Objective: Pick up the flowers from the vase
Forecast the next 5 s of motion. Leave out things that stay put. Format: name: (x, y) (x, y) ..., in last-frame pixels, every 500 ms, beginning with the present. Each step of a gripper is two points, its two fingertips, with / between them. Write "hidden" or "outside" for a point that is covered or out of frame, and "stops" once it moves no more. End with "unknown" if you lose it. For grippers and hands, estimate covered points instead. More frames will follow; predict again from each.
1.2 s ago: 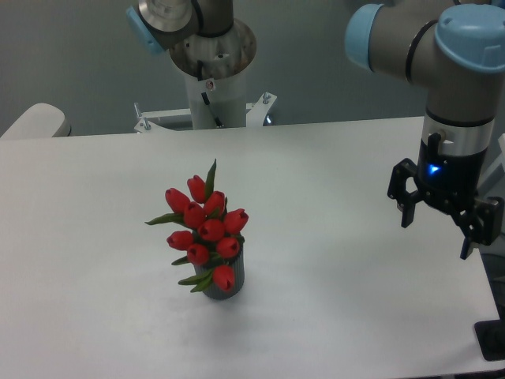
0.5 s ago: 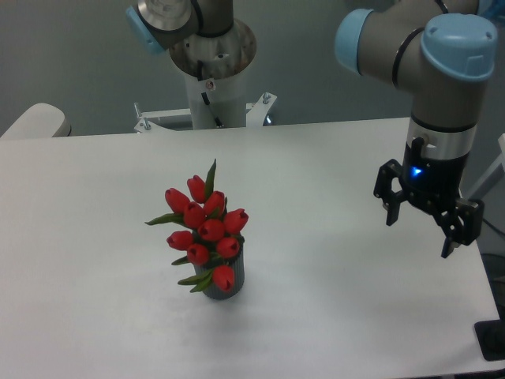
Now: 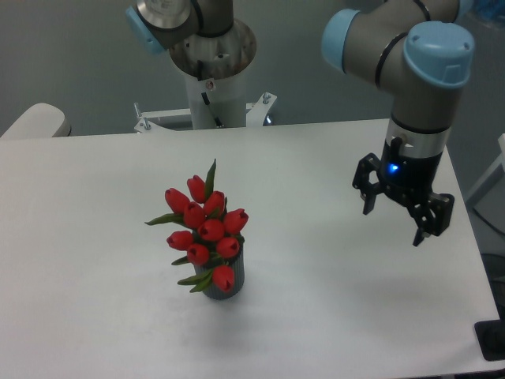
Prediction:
red tulip bouquet: (207, 232) (207, 232) (207, 232) (207, 232) (207, 232) (207, 232) (205, 231) (199, 229) (197, 231) (201, 228) (205, 225)
gripper: (416, 240)/(370, 212) (382, 233)/(341, 203) (332, 237)/(292, 208) (289, 231)/(251, 200) (241, 239)/(207, 205) (238, 244)/(205, 210) (226, 253)/(194, 218) (221, 257)/(192, 224) (212, 253)/(197, 236) (212, 251)/(201, 239) (219, 247)/(207, 235)

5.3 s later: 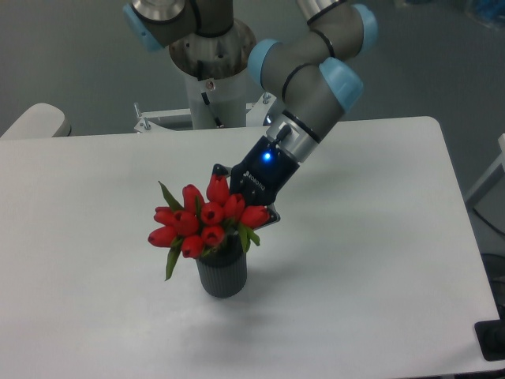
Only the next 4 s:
red tulip bouquet: (207, 223) (209, 208) (216, 185) (257, 155) (325, 176) (402, 227) (431, 244) (433, 255) (431, 258)
gripper: (218, 242)/(205, 230) (220, 228)/(205, 215) (228, 212)/(210, 200) (250, 179)/(229, 166) (327, 205)/(305, 194) (396, 256)/(374, 246) (428, 265)/(406, 256) (433, 276)/(412, 267) (432, 277)/(410, 268)

